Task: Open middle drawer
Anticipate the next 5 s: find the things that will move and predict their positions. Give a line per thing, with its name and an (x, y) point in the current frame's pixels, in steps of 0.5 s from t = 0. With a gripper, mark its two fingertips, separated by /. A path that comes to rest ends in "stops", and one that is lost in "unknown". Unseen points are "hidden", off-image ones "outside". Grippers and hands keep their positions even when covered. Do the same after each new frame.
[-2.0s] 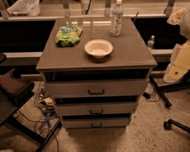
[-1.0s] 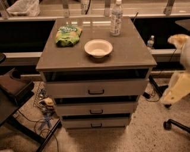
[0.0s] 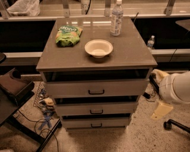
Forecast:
robot gripper: (153, 71)/(152, 118) (149, 80)/(148, 124) (146, 92)/(145, 133) (138, 99)/(138, 137) (131, 104)/(131, 139) (130, 103)/(128, 136) (128, 102)/(125, 133) (124, 99)/(122, 129) (123, 98)/(120, 127) (122, 97)/(120, 126) (121, 97)/(119, 125)

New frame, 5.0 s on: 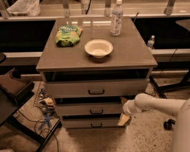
gray drawer with black handle: (96, 108) (96, 108) (96, 108) (96, 109) (96, 110) (96, 110) (96, 110) (96, 111) (96, 112) stops
robot gripper: (121, 97)/(119, 125) (121, 100)/(119, 121) (121, 101)/(119, 114) (119, 103)/(118, 111) (119, 104)/(118, 111) (119, 104)/(118, 111) (119, 104)/(118, 111) (120, 106)/(119, 114) (120, 107)/(120, 115) (120, 109)/(120, 116) (120, 111)/(120, 118)

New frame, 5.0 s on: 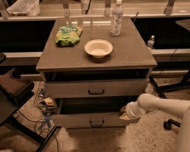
gray drawer with black handle: (96, 113) (96, 114) (96, 115) (96, 116) (96, 117) (96, 117) (96, 117) (96, 117) (96, 117) (96, 117) (97, 118)
robot gripper: (120, 111)/(120, 118) (122, 113)/(122, 119) (123, 115)/(123, 122) (125, 117)/(125, 124) (126, 119)/(126, 126) (126, 119)/(126, 126) (126, 120)/(126, 126) (127, 114)/(128, 134) (129, 108)/(129, 140) (127, 116)/(128, 139) (127, 122)/(128, 139)

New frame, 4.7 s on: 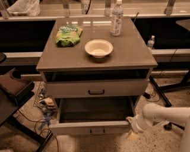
gray drawer with black handle: (96, 117) (97, 119) (97, 122) (97, 123) stops
robot gripper: (127, 118)/(127, 139) (128, 124)/(128, 139) (129, 129)/(129, 140) (130, 132)/(130, 140) (130, 133)/(131, 140) (131, 130)/(131, 143) (133, 122)/(134, 151) (133, 120)/(135, 151) (131, 118)/(133, 144) (127, 116)/(128, 128) (125, 116)/(126, 120)

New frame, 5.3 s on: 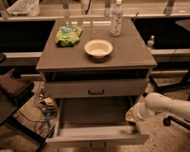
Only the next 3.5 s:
gray drawer with black handle: (97, 123) (97, 123) (97, 123) (97, 124) (97, 127) (97, 128) (97, 130) (97, 131)
robot gripper: (126, 116)/(126, 119) (125, 120)/(125, 123) (124, 121)/(125, 124) (123, 127)/(124, 130) (122, 134)/(123, 137) (123, 136)/(124, 139) (126, 142)/(128, 145) (127, 143)/(128, 146)

